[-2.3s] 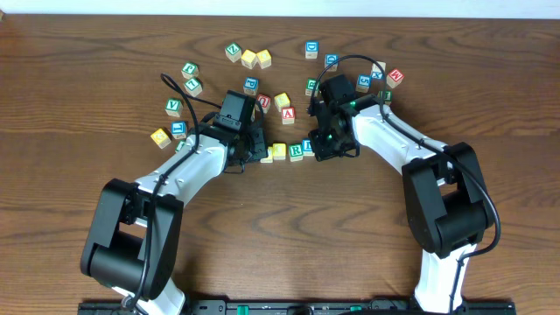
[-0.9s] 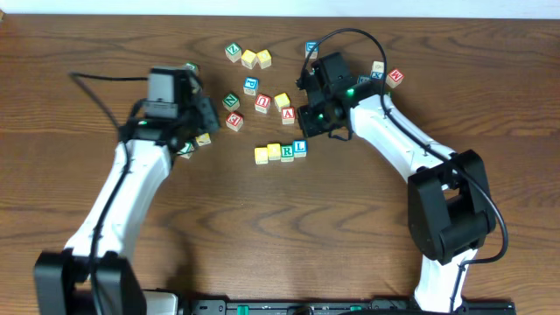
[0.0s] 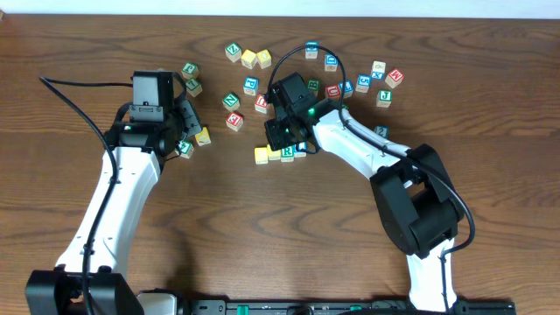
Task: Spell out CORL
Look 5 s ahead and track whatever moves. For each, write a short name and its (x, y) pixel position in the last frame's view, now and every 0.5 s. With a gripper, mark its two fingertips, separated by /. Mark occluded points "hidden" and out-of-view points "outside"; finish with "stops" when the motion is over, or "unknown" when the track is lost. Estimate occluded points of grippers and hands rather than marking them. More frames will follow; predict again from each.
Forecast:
robot's left gripper: (175, 120)/(185, 116) (175, 120)/(185, 116) (175, 120)/(185, 116) (175, 120)/(185, 116) (175, 120)/(185, 116) (178, 121)/(188, 117) (233, 153)/(236, 152) (241, 158)/(243, 157) (247, 158)/(250, 157) (250, 155)/(253, 155) (252, 150)/(253, 150)
robot's right gripper: (273, 137)/(273, 137) (271, 143)/(271, 143) (281, 133)/(281, 133) (294, 135)/(294, 135) (295, 138)/(295, 138) (291, 130)/(292, 130) (321, 129)/(321, 129) (316, 143)/(316, 143) (307, 146)/(307, 146) (308, 148)/(308, 148) (307, 143)/(307, 143)

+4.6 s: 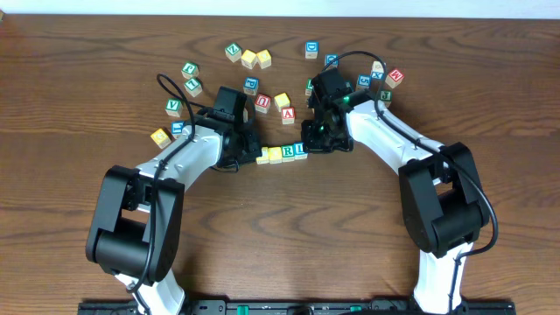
yellow C block: (263, 156) (263, 150) (262, 146) (262, 142) stops
yellow O block: (276, 155) (275, 148) (275, 145) stops
green R block: (288, 153) (287, 146) stops
robot's left gripper: (251, 155)/(253, 154) (252, 148)/(253, 148) (254, 144)/(255, 143) (252, 142)/(254, 142) (250, 141)/(252, 141) (222, 130)/(223, 130) (163, 100)/(173, 96) (98, 126)/(141, 104) (101, 129)/(144, 107) stops
robot's right gripper: (308, 148)/(308, 148) (307, 141)/(307, 141) (308, 140)/(308, 140) (308, 140)/(309, 140) (317, 140)/(317, 141) (328, 129)/(331, 129) (327, 110)/(336, 111) (383, 88)/(428, 94) (396, 100)/(444, 105) (400, 105)/(452, 103) (401, 152)/(454, 142)

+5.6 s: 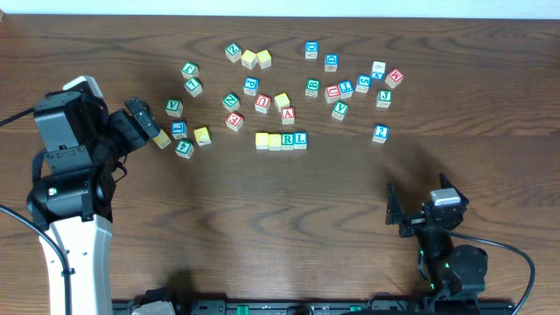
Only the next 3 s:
robot's left gripper: (102, 129)/(144, 107) (102, 129)/(144, 107) (103, 132)/(145, 110) (105, 139)/(155, 128) (120, 188)/(167, 178) stops

